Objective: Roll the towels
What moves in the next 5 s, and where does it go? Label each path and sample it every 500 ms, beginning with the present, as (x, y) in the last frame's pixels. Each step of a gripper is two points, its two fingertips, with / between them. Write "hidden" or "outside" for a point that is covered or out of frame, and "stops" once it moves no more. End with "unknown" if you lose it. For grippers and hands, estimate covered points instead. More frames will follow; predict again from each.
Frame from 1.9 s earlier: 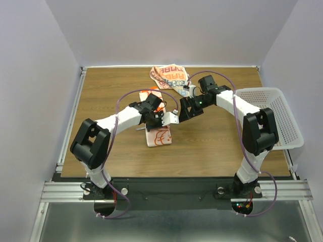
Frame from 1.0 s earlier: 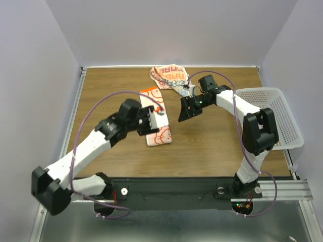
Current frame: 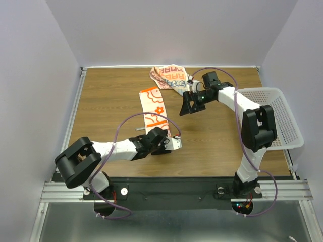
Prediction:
white towel with orange flower pattern: (155, 117) (156, 118) (156, 121) (159, 124) (159, 125) (159, 124) (159, 123) (160, 123) (160, 124) stops
robot's left gripper: (158, 134)/(160, 146) (159, 140)/(160, 144) (159, 150)/(159, 151) (161, 152)/(161, 153) (160, 150)/(160, 151) (160, 149)/(160, 150) (160, 149)/(160, 150) (156, 136)/(156, 140) (132, 114)/(134, 123) (147, 137)/(145, 153) (159, 139)/(155, 153)
robot's right gripper: (179, 115)/(189, 113) (185, 108)/(195, 103) (191, 109)/(200, 99) (202, 145)/(206, 129) (180, 156)/(180, 139) (164, 157)/(165, 141) (163, 153)/(163, 148) (164, 154)/(164, 154) (162, 152)/(162, 152) stops

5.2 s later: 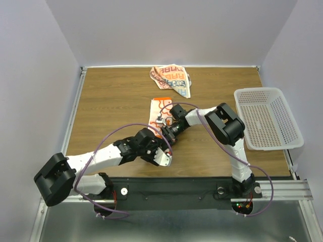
robot's left gripper: (159, 140)/(155, 152) (156, 146)/(155, 149) (156, 152)/(156, 153) (158, 145)/(158, 147) (158, 144)/(158, 145) (158, 144)/(158, 145) (158, 144)/(158, 145) (143, 122)/(143, 129) (126, 126)/(130, 139) (150, 144)/(147, 159) (154, 144)/(152, 153)
robot's right gripper: (161, 152)/(161, 152) (160, 151)/(161, 151) (168, 123)/(172, 123) (186, 113)/(192, 105) (170, 150)/(172, 133) (161, 150)/(161, 135) (161, 147)/(161, 144) (162, 151)/(162, 151) (157, 150)/(157, 150) stops

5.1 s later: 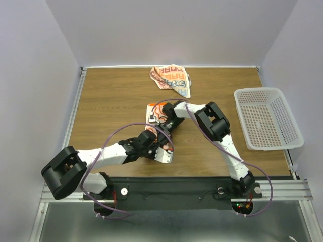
robot's left gripper: (154, 146)/(153, 150) (155, 149)/(155, 152) (154, 147)/(154, 148) (153, 146)/(153, 146) (152, 145)/(152, 146) (144, 130)/(145, 134) (129, 119)/(133, 134) (148, 135)/(145, 151) (155, 141)/(151, 154) (153, 148)/(152, 152) (152, 144)/(152, 147)
robot's right gripper: (157, 149)/(157, 150) (166, 123)/(169, 124) (186, 111)/(193, 104) (165, 147)/(167, 130) (159, 149)/(159, 140) (158, 150)/(158, 147) (157, 149)/(157, 148) (158, 150)/(159, 150) (159, 151)/(159, 151) (159, 145)/(161, 146) (176, 109)/(183, 106)

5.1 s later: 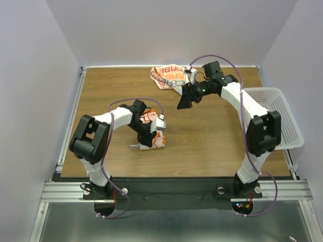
white towel with orange flower pattern: (151, 130) (151, 129) (151, 129) (149, 130) (147, 135) (145, 139) stops
robot's left gripper: (152, 143)/(152, 146) (152, 143)/(152, 144) (151, 143)/(151, 144) (148, 138)/(148, 141) (126, 112)/(128, 119) (133, 123)/(135, 125) (135, 122)/(139, 126) (110, 105)/(119, 113) (137, 142)/(135, 160) (144, 143)/(142, 158) (140, 151)/(140, 155)
robot's right gripper: (177, 108)/(183, 103) (164, 146)/(167, 130) (158, 148)/(157, 132) (154, 143)/(154, 143) (151, 150)/(151, 149) (151, 154)/(151, 153) (149, 156)/(150, 155) (149, 155)/(150, 155) stops

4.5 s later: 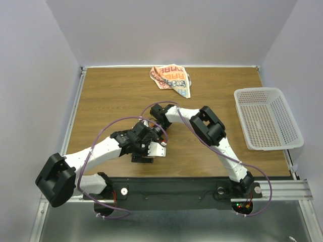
white towel with orange flower pattern: (145, 142) (145, 142) (143, 138) (142, 137) (142, 137) (142, 137) (144, 137) (150, 137) (160, 140) (162, 145) (163, 146)
robot's left gripper: (144, 143)/(142, 158) (140, 150)/(140, 155) (140, 148)/(140, 151) (141, 147)/(141, 149) (141, 146)/(141, 147) (141, 146)/(141, 147) (140, 145)/(141, 147) (122, 107)/(123, 113) (114, 103)/(121, 117) (127, 131)/(129, 149) (156, 146)/(153, 162)
robot's right gripper: (149, 154)/(150, 155) (149, 153)/(151, 153) (153, 138)/(159, 139) (174, 116)/(182, 115) (158, 146)/(160, 130) (150, 151)/(150, 135) (147, 145)/(147, 144) (154, 145)/(154, 143) (166, 152)/(167, 150) (167, 153)/(167, 152) (168, 153)/(169, 153)

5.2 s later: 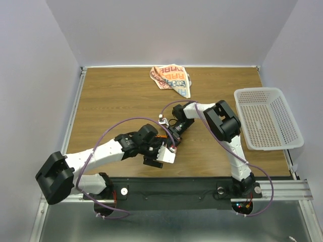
white towel with orange flower pattern: (164, 146) (165, 146) (165, 146) (165, 145) (164, 142) (162, 140) (162, 140) (161, 140) (159, 143) (157, 148) (156, 150)
robot's left gripper: (162, 146)/(158, 161) (163, 145)/(160, 157) (163, 148)/(162, 150) (164, 151)/(164, 154) (163, 142)/(162, 144) (162, 139)/(162, 141) (161, 138)/(160, 140) (161, 138)/(160, 140) (160, 143)/(160, 145) (160, 147)/(160, 148) (159, 149)/(159, 149)
robot's right gripper: (168, 153)/(169, 153) (168, 151)/(169, 152) (168, 150)/(169, 151) (175, 121)/(180, 120) (193, 121)/(201, 113) (181, 139)/(186, 124) (167, 151)/(170, 134) (166, 145)/(168, 129) (165, 152)/(166, 135) (164, 158)/(164, 140) (164, 151)/(163, 149)

